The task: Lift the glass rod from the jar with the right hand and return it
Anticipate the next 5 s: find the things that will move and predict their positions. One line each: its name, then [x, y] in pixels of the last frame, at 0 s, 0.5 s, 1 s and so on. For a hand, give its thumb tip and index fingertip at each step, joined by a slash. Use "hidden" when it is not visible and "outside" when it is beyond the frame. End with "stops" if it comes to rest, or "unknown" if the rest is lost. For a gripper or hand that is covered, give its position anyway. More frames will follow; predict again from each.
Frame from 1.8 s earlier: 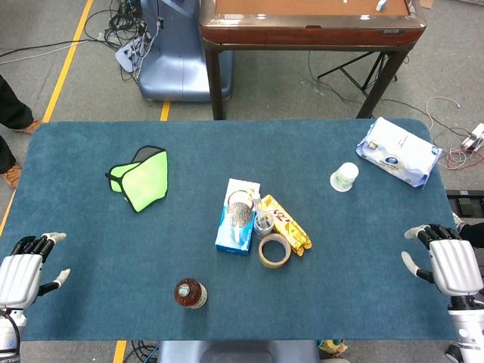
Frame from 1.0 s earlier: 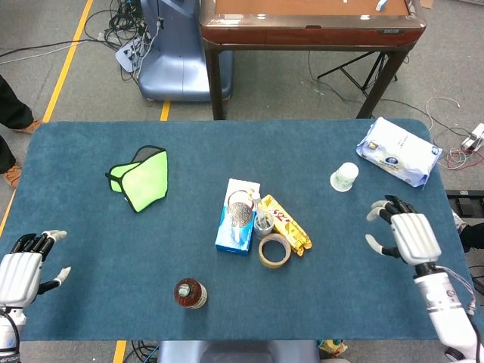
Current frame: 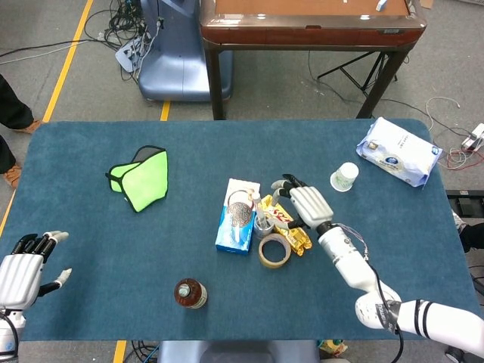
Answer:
glass rod with white cap: [259, 211] [259, 211] [259, 211] [259, 211] [259, 211] [259, 211] [266, 208] [278, 201] [289, 195] [294, 194] [306, 195]
right robot hand: [270, 220]/[273, 204] [265, 220]/[267, 205] [261, 220]/[261, 205] [259, 221]/[260, 206] [260, 220]/[260, 205] [259, 220]/[259, 202] [267, 216]/[266, 197] [278, 209]/[278, 190] [289, 203]/[290, 185] [293, 202]/[293, 186] [305, 202]/[306, 185]

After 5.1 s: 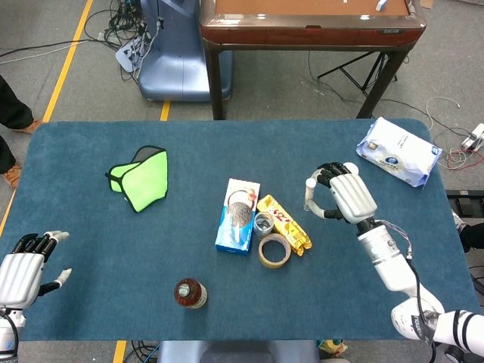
glass rod with white cap: [309, 195] [303, 197] [307, 198] [310, 198] [312, 198] [313, 199] [310, 200] [290, 203] [274, 204] [267, 209] [271, 216]
right robot hand: [309, 201]/[309, 185] [299, 206]/[297, 194] [306, 204]/[304, 193] [311, 203]/[309, 191] [311, 203]/[311, 190] [312, 205]/[314, 189] [308, 206]/[309, 192] [289, 211]/[288, 196] [274, 212]/[274, 194] [269, 218]/[267, 198] [278, 226]/[273, 191]

